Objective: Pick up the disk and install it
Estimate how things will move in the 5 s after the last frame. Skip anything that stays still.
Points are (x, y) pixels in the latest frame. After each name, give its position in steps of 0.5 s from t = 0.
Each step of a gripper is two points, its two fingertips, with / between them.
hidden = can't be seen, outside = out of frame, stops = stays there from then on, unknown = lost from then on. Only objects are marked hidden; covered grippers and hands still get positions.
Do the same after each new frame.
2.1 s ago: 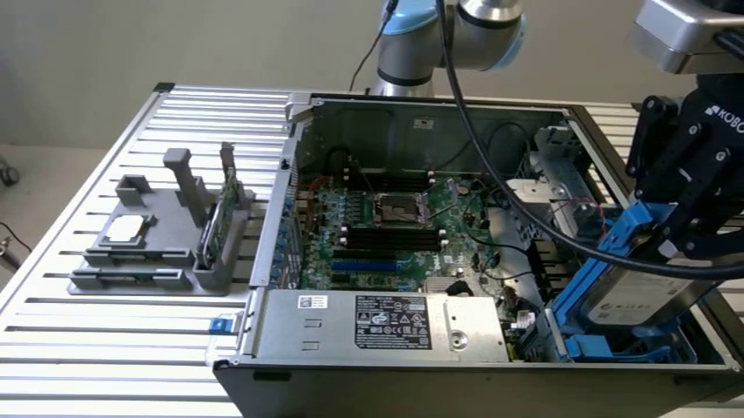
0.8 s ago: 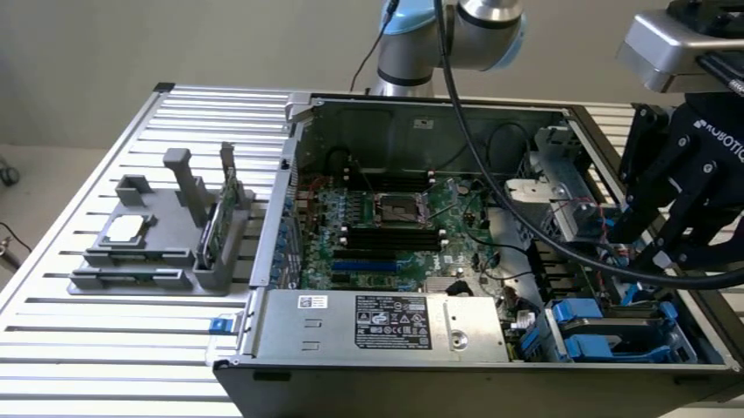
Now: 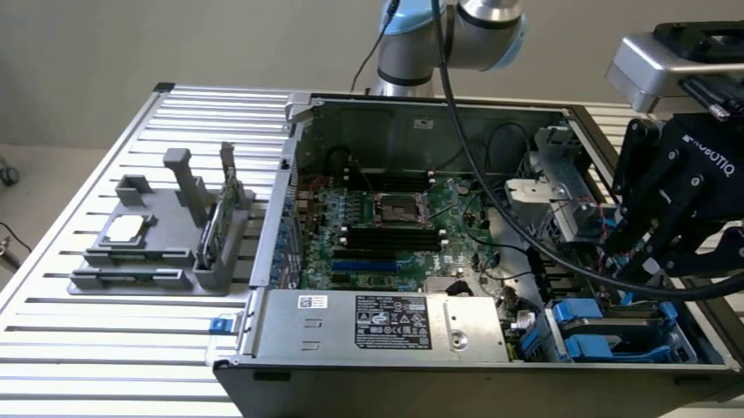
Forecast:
black two-finger gripper: (608, 248)/(627, 279) (608, 258)/(623, 284) (607, 268)/(619, 289) (607, 277)/(616, 294) (606, 284)/(614, 299) (606, 291)/(613, 304) (605, 299)/(611, 309) (605, 306)/(609, 314) (601, 312)/(606, 319) stops

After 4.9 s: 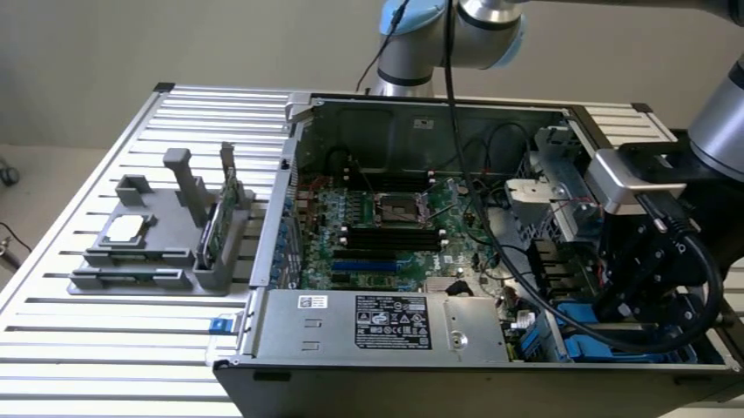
black two-finger gripper: (598, 316)/(602, 323) (602, 311)/(607, 318) (609, 304)/(614, 311) (618, 291)/(625, 303) (623, 283)/(633, 299) stops

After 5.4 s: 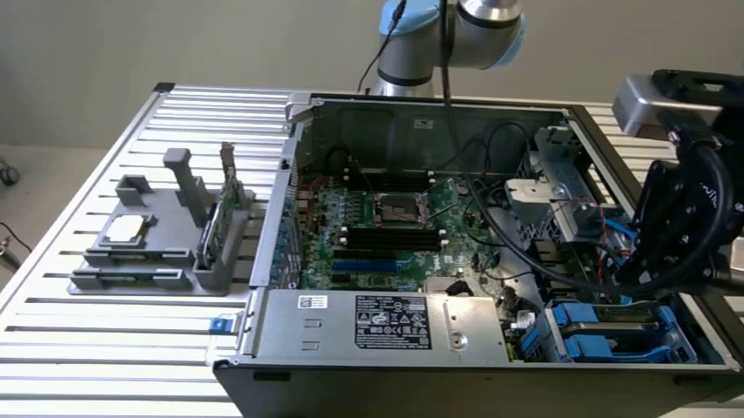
black two-finger gripper: (622, 279)/(632, 295) (621, 278)/(631, 294) (620, 278)/(629, 293) (619, 277)/(627, 292) (618, 276)/(625, 291) (618, 275)/(624, 290) (617, 275)/(622, 289) (617, 274)/(621, 288) (616, 273)/(619, 287) stops

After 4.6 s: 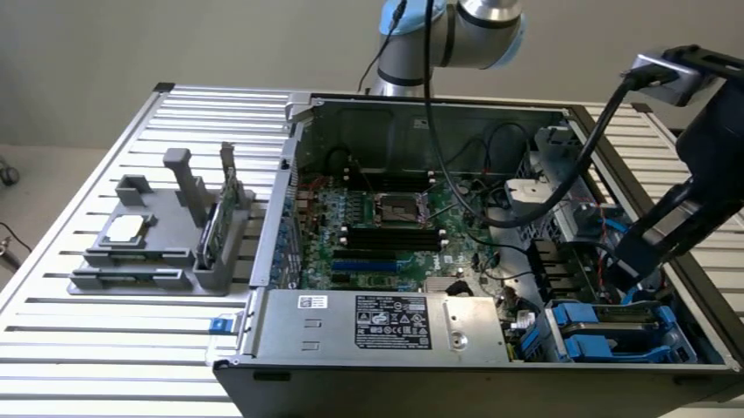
black two-finger gripper: (615, 271)/(615, 286) (617, 270)/(614, 285) (619, 269)/(614, 284) (621, 268)/(614, 282) (623, 268)/(614, 281) (624, 268)/(614, 281) (626, 268)/(614, 281) (627, 268)/(615, 280) (629, 268)/(617, 279) stops

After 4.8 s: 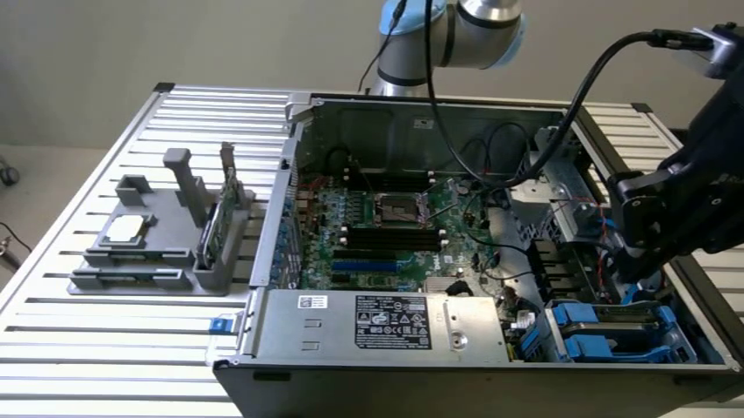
black two-finger gripper: (634, 268)/(620, 278) (634, 269)/(620, 278) (635, 270)/(621, 278) (636, 271)/(621, 278) (636, 272)/(621, 278) (637, 273)/(621, 278) (638, 274)/(621, 278) (640, 276)/(622, 278) (645, 278)/(628, 277) (661, 274)/(646, 270) (664, 278)/(650, 272)

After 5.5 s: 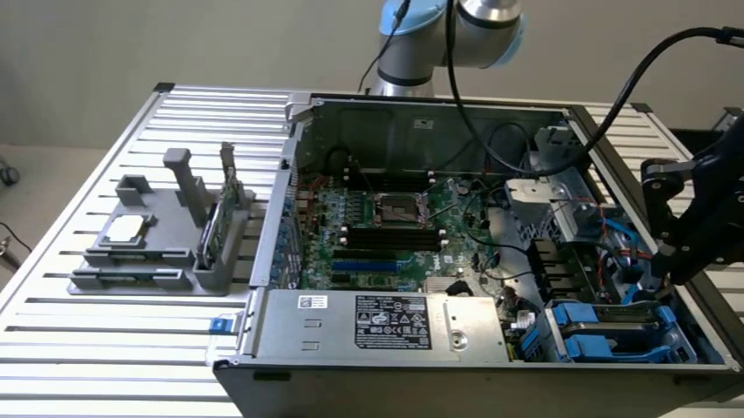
black two-finger gripper: (659, 286)/(644, 280) (653, 290)/(639, 284) (653, 292)/(639, 285) (654, 293)/(641, 284) (655, 292)/(641, 283) (656, 292)/(641, 283) (658, 293)/(642, 284) (660, 296)/(643, 287) (661, 300)/(645, 291) (659, 305)/(641, 296) (656, 309)/(638, 300)

